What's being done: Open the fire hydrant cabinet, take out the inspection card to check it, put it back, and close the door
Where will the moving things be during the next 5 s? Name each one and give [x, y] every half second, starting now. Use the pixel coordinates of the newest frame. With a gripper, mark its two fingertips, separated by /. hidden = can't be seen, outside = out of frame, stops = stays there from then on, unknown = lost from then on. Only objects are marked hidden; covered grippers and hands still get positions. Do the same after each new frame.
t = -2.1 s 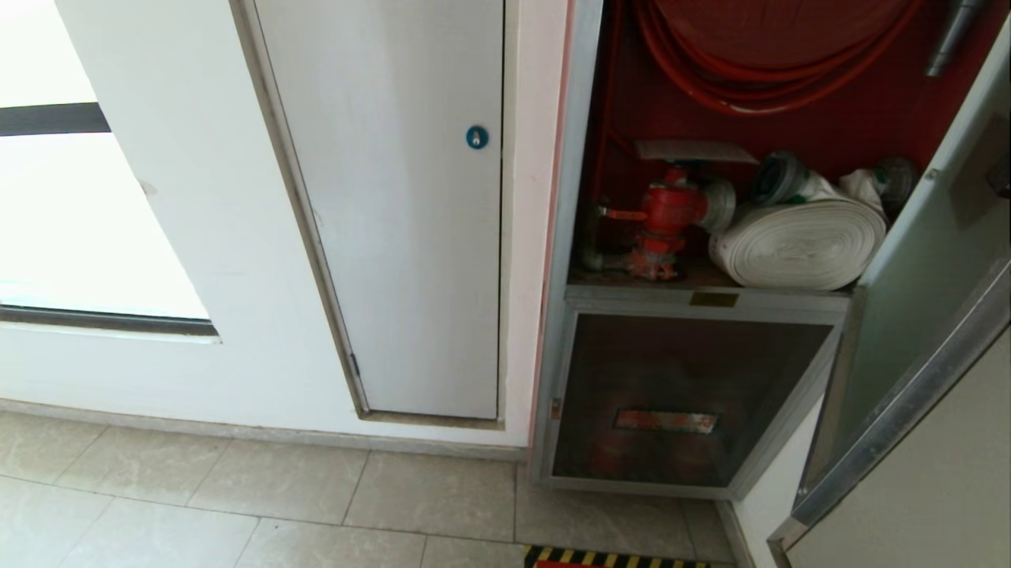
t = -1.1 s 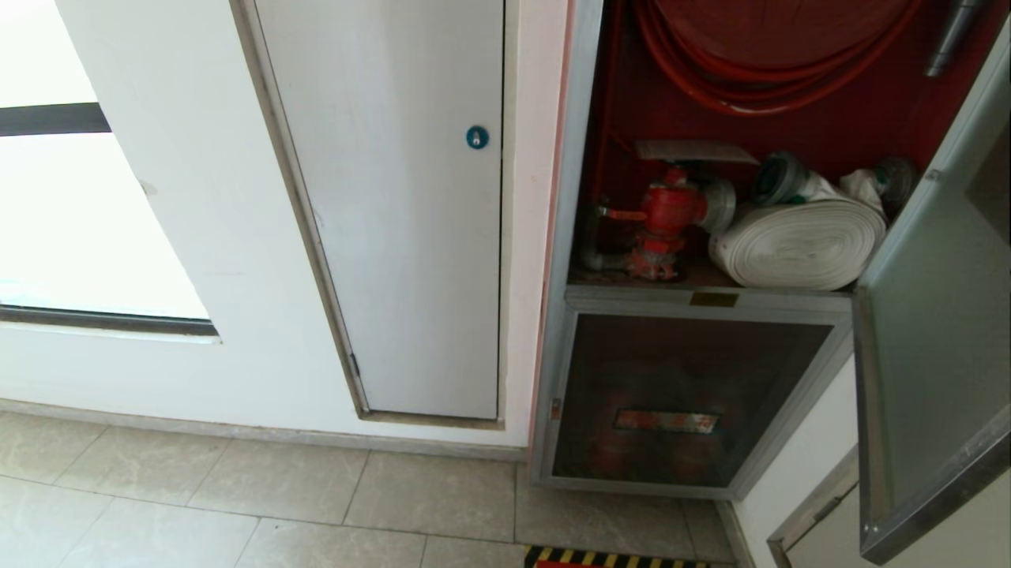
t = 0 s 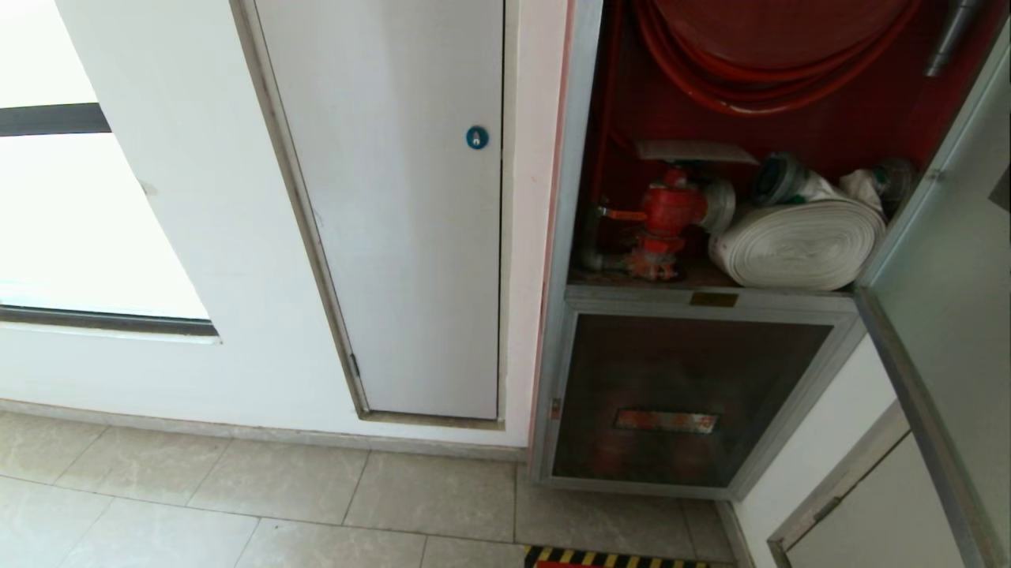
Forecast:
metal-framed glass cabinet door: [967, 295] [970, 287] [971, 282] stops

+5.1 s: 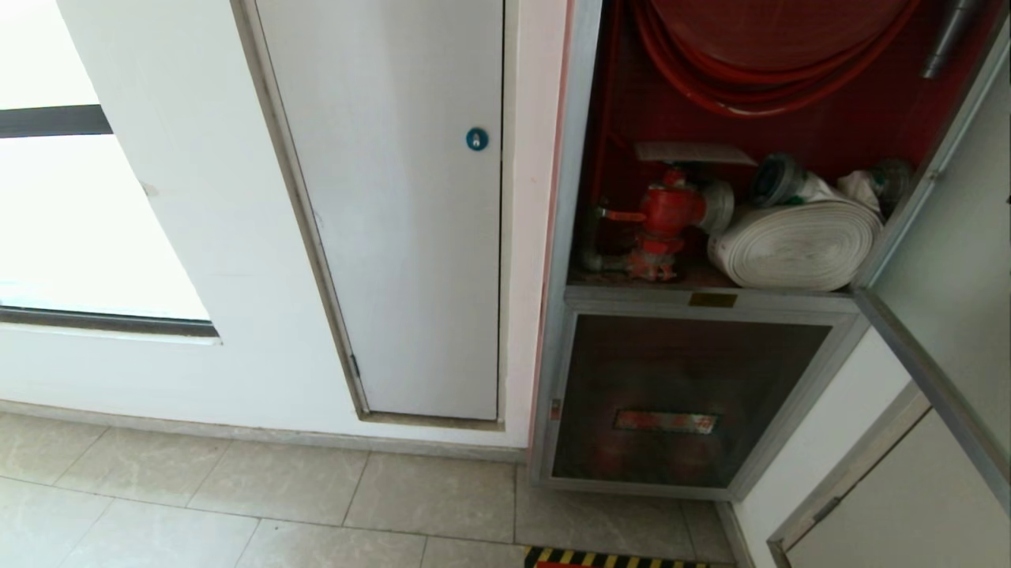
metal-framed glass cabinet door: [973, 275] [973, 275] [973, 275] [973, 275] [973, 275] [975, 278] [984, 303] [992, 328] hidden hidden hidden
laminated inspection card: [695, 151] [695, 151] [695, 151] [695, 151] [695, 151] [697, 153] [716, 165] [745, 183] [777, 201] [808, 220] [823, 229]

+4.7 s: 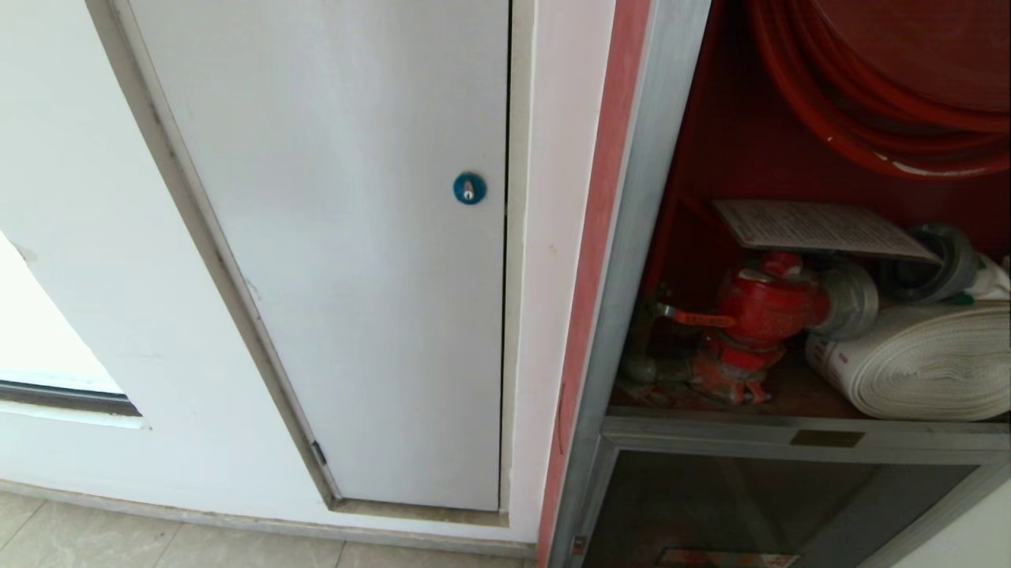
right gripper: outside outside outside outside outside outside outside outside [979, 245]/[959, 316] [944, 217]/[926, 291] [924, 198]/[907, 275]

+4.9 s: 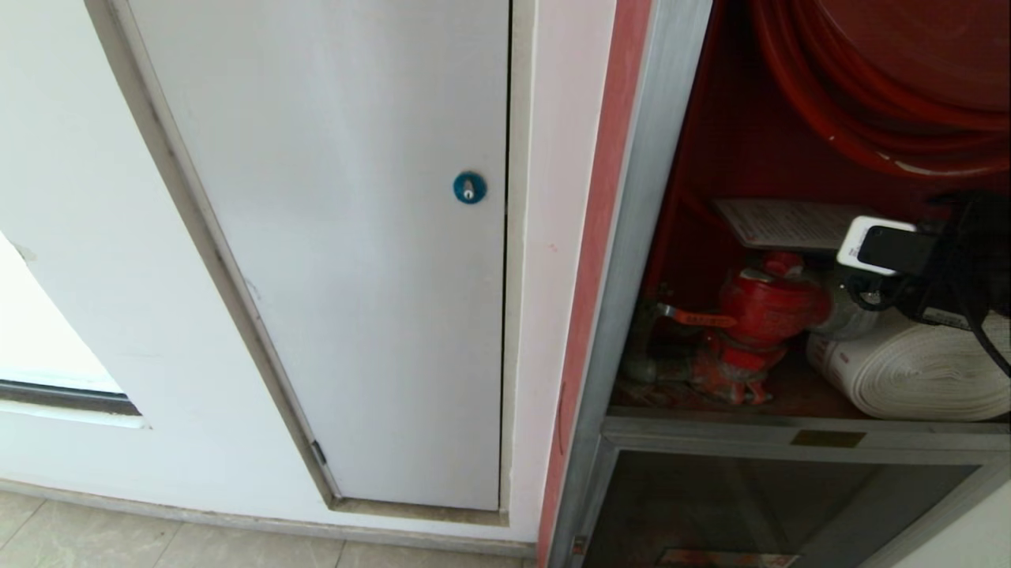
laminated inspection card: [823, 229] [823, 229] [824, 224] [827, 211] [831, 210] [844, 206] [859, 194] [877, 184] [948, 131] [992, 92] [1007, 86]
right gripper: [926, 200]/[910, 278] [919, 191]/[901, 268] [913, 196]/[900, 255] [905, 224]/[902, 235] [912, 224]/[909, 233] [932, 220]/[928, 229] [954, 213]/[951, 222] [979, 213]/[976, 222] outside outside outside

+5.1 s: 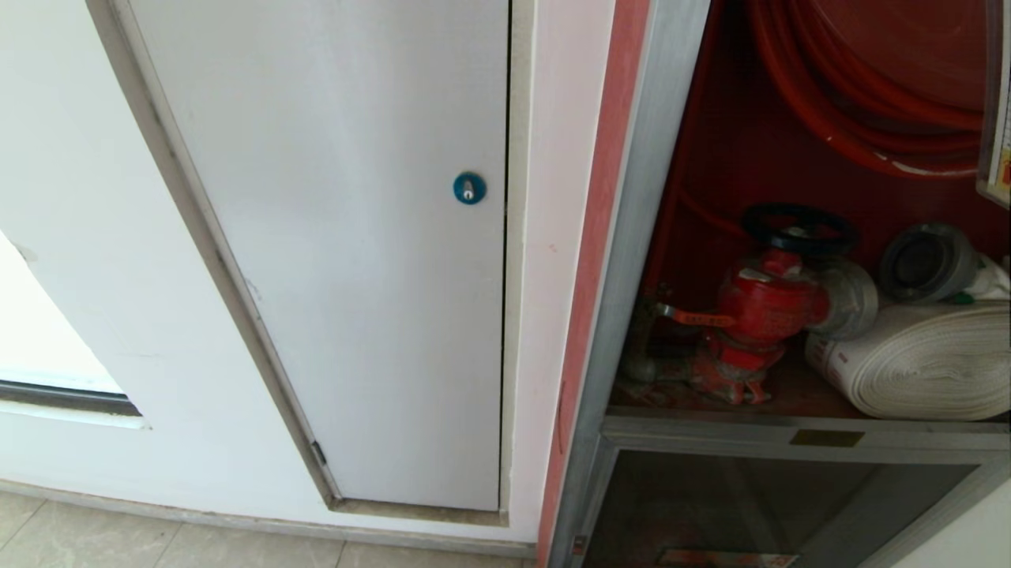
laminated inspection card: [1008, 88] [1006, 137] [998, 186] [973, 234] [945, 279] [881, 309] [784, 252] [678, 193] [627, 134] [613, 72] [604, 118]
right gripper: outside outside outside outside [935, 459]/[940, 464] [858, 480]/[863, 485] [745, 423]/[751, 427] [655, 379]/[662, 384] [612, 326]/[619, 331] [604, 264]/[611, 270] [603, 298]/[609, 304]

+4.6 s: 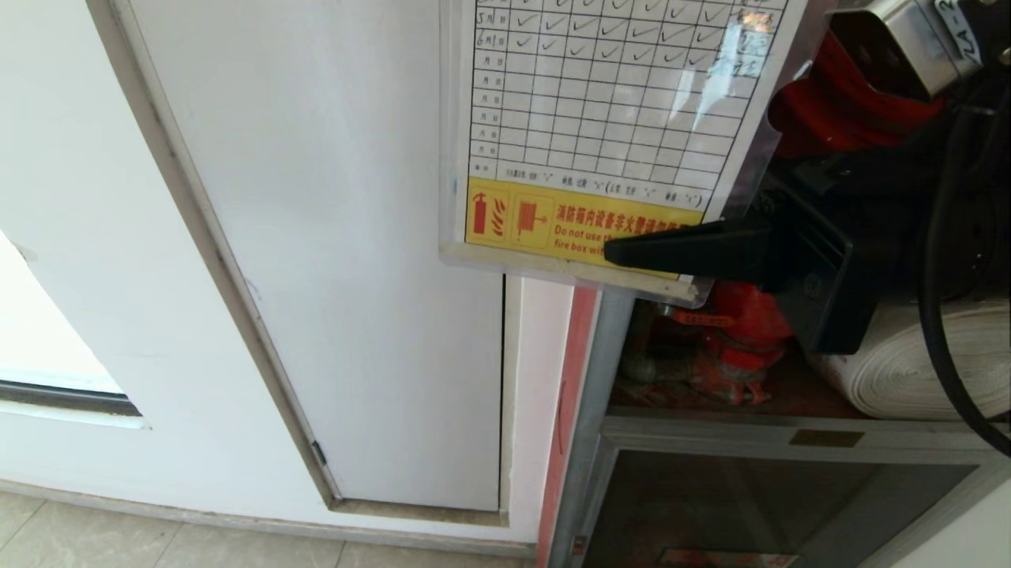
laminated inspection card: [611, 60] [602, 133] [592, 205] [601, 252] [686, 198] [774, 153] [845, 161] [870, 191] [866, 217] [866, 210] [866, 197]
right gripper: [603, 251]/[610, 257] [602, 309]/[609, 315] [601, 368]/[607, 373] [611, 406]/[617, 411] [664, 361]/[671, 366] [721, 323]/[727, 328] [798, 327]/[802, 331] [838, 337]/[842, 342] [879, 320]/[882, 326] [907, 289]/[908, 296] [932, 256]/[931, 264]

